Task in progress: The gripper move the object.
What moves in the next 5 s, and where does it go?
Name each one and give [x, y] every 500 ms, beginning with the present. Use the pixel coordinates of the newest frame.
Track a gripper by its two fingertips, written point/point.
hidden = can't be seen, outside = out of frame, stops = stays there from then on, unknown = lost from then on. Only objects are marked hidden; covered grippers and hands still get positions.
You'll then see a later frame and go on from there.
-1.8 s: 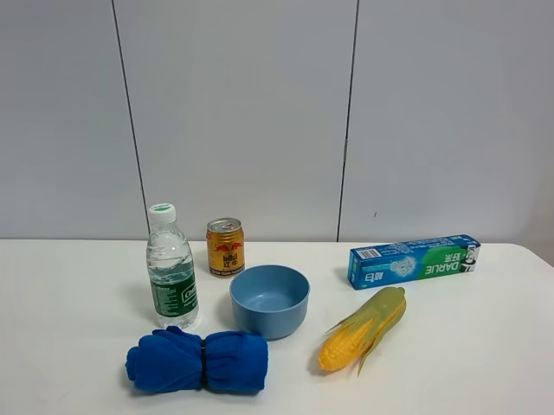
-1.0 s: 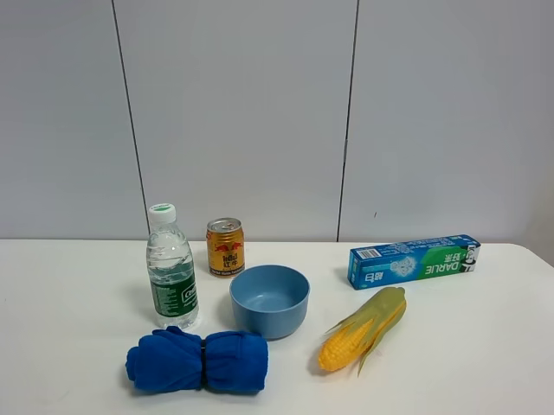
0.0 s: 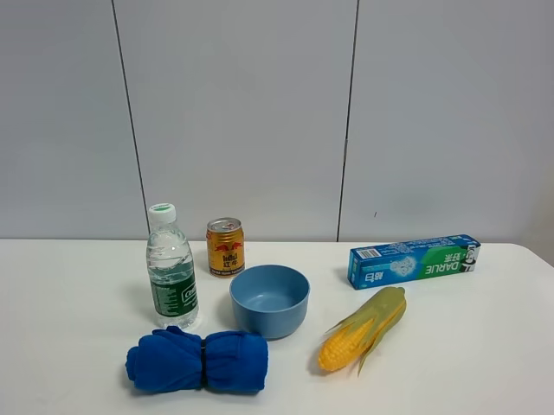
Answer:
gold Red Bull can: [225, 247] [225, 247] [225, 247] [225, 247] [225, 247] [225, 247] [225, 247] [225, 247] [225, 247] [227, 243] [256, 221]
black robot gripper: outside [0, 47]/[29, 43] [133, 97]/[193, 97] [173, 150]/[227, 162] [194, 190]/[243, 208] [205, 211]/[253, 228] [203, 224]/[251, 240] [204, 237]/[250, 254] [209, 245]/[245, 258] [212, 242]/[245, 254] [239, 218]/[276, 232]

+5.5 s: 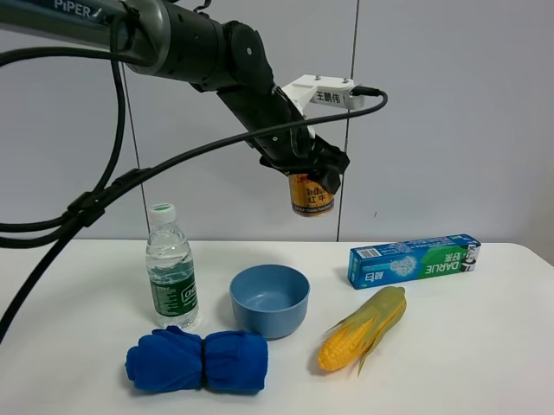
gold Red Bull can: [312, 183] [389, 210] [438, 262] [443, 299] [438, 318] [435, 325] stops
black robot gripper: [293, 177]/[333, 194] [368, 202]/[415, 223] [414, 259]/[465, 282] [417, 295]/[466, 323] [412, 313]/[456, 343] [409, 320]/[451, 350] [406, 314]/[456, 351] [404, 293]/[471, 340] [434, 196]/[522, 238] [398, 109]/[485, 145] [220, 62]/[282, 92]

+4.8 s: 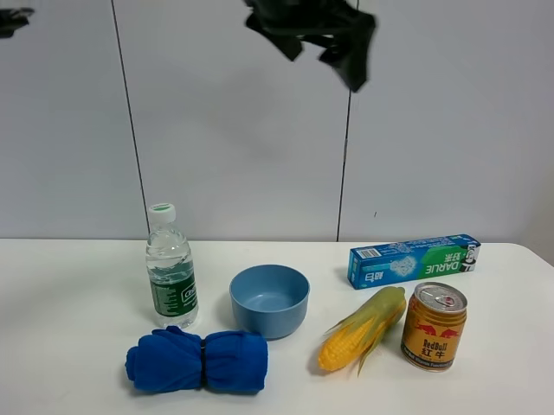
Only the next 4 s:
black robot gripper: [293, 61]/[355, 92] [66, 64]/[129, 92] [0, 28]/[2, 53] outside outside outside outside outside outside

